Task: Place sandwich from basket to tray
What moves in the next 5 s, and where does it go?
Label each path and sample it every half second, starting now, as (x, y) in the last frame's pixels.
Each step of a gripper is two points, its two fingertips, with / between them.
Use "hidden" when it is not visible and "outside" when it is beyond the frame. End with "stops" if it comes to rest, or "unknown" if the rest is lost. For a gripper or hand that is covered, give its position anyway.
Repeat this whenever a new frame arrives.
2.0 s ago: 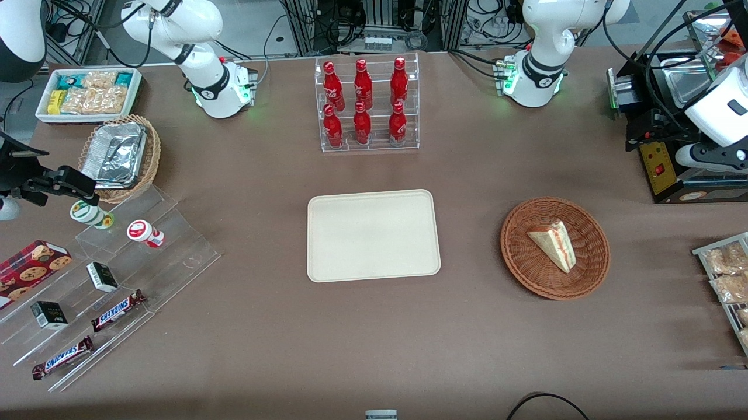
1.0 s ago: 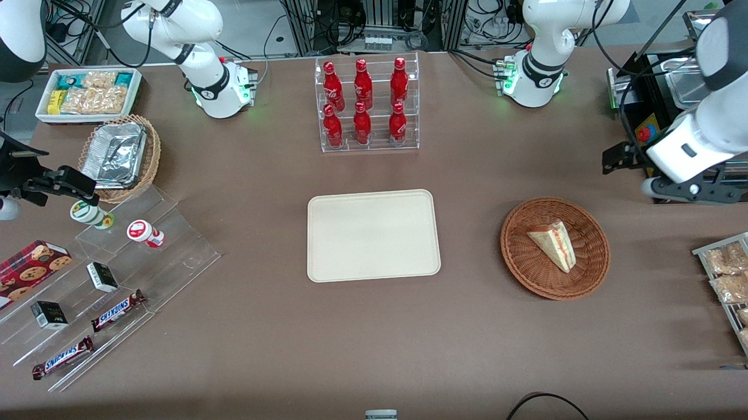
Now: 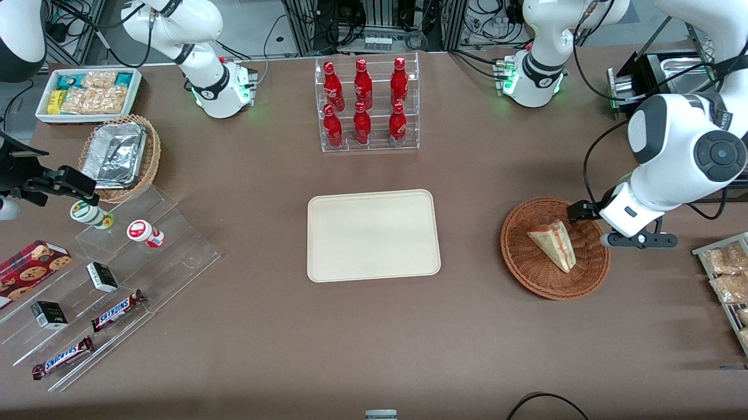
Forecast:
triangular sandwich: (555, 244) (555, 244) (555, 244) (555, 244) (555, 244) (555, 244) (556, 246) (562, 243) (530, 240) (483, 237) (434, 237)
gripper: (572, 220)/(610, 221) (560, 229)/(593, 219) (551, 236)/(579, 221) (547, 238)/(573, 223) (541, 239)/(567, 224) (540, 238)/(566, 224) (545, 236)/(558, 229) (556, 233)/(562, 229) (530, 228)/(535, 226) (482, 217)/(488, 216) (424, 213)/(430, 213)

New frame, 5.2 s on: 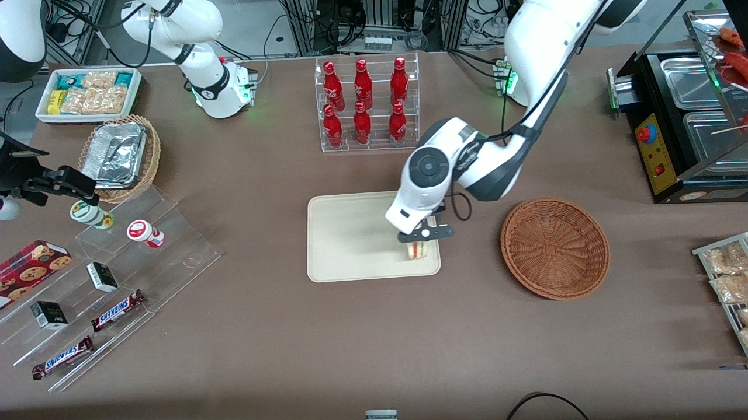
triangular sandwich: (415, 237) (389, 240) (378, 240) stops
gripper: (412, 217)/(417, 217) (385, 223)/(390, 223) (373, 226)/(378, 226) (373, 225)/(377, 224) (374, 226)/(379, 224) (365, 229)/(384, 225) (360, 227)/(392, 220) (382, 235)/(417, 228) (441, 229)/(478, 221) (500, 225)/(541, 222) (542, 219)/(583, 215)

